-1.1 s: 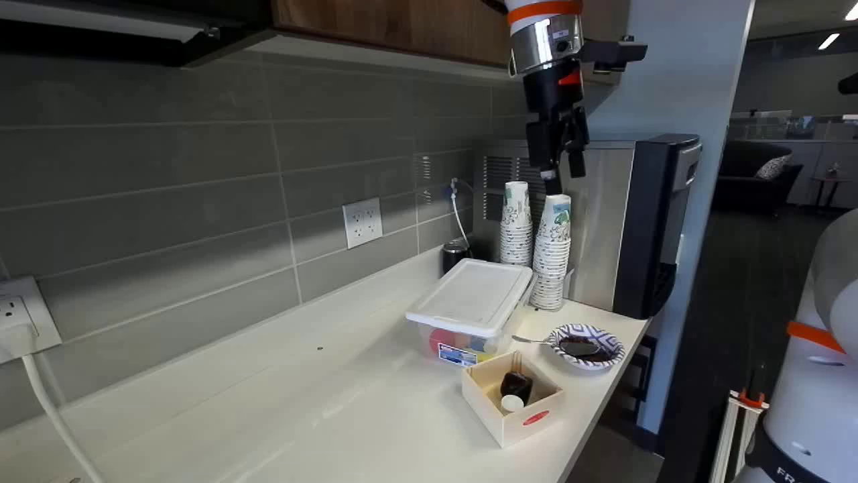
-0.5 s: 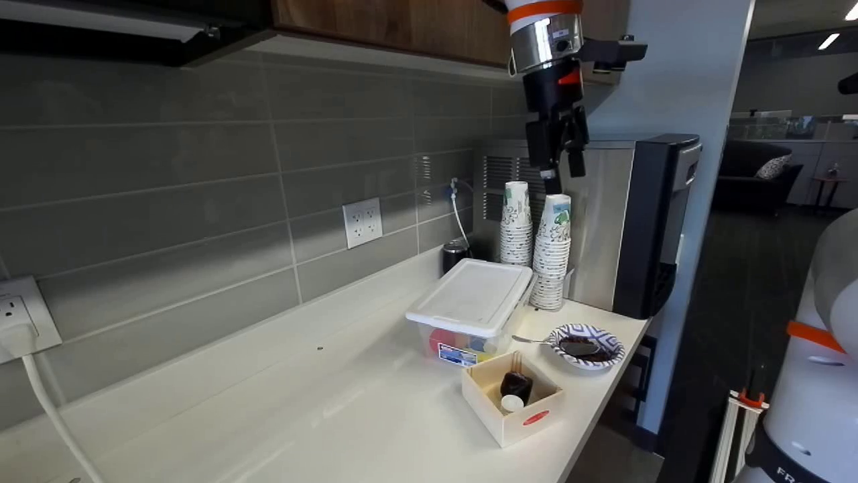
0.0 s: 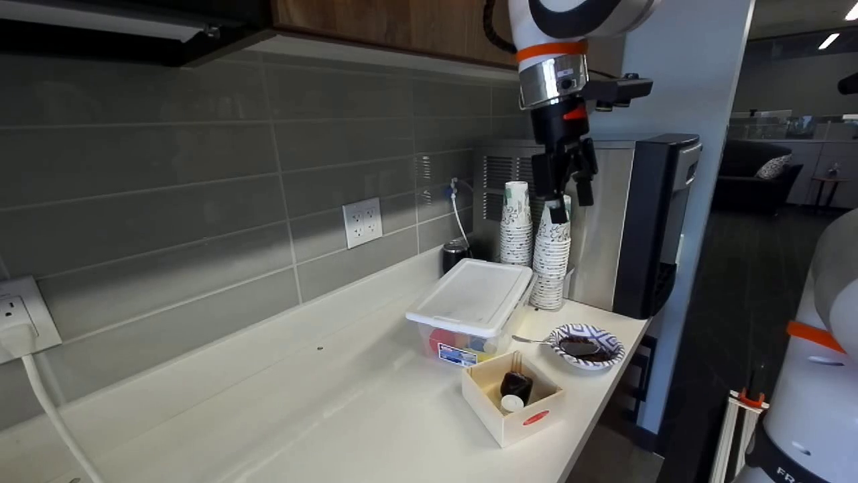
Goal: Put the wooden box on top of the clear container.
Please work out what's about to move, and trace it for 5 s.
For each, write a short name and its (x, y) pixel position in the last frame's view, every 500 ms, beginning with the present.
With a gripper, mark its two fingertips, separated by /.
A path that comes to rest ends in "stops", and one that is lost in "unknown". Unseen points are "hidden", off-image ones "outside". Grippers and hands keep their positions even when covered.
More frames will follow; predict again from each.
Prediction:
wooden box with red logo: (512, 397) (512, 397) (512, 397) (512, 397) (512, 397) (512, 397) (512, 397) (512, 397) (505, 395) (493, 392) (486, 375)
gripper: (586, 205)/(562, 222) (582, 259)/(550, 276) (560, 293)/(526, 307) (558, 326)/(525, 343) (558, 347)/(525, 364) (558, 359)/(524, 375) (552, 355)/(517, 367) (542, 364)/(511, 372) (525, 369)/(515, 372) stops

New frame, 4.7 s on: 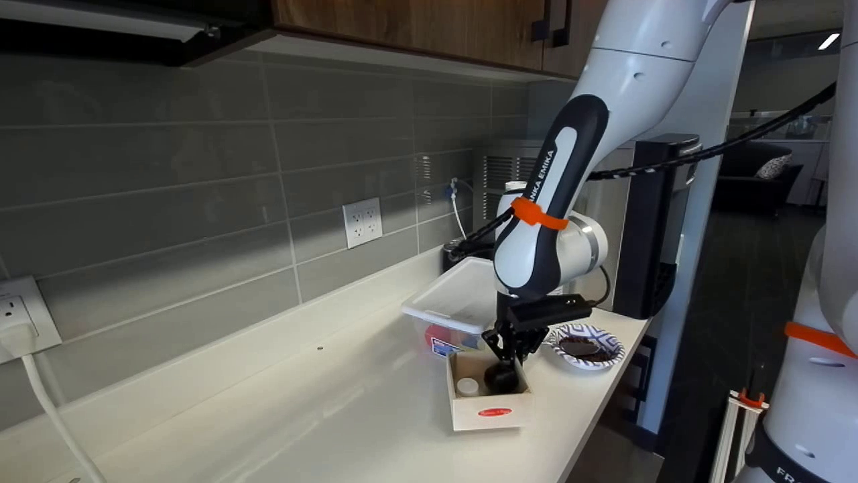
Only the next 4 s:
wooden box with red logo: (487, 390) (486, 361) (484, 331) (495, 296) (505, 286) (502, 283) (491, 279) stops
gripper: (516, 371)/(510, 373) (526, 358)/(520, 360) (516, 324)/(510, 326) (524, 283)/(518, 284) (544, 273)/(538, 274) (542, 277)/(536, 277) (531, 279)/(525, 279) (521, 275)/(515, 275) (530, 274)/(505, 271)

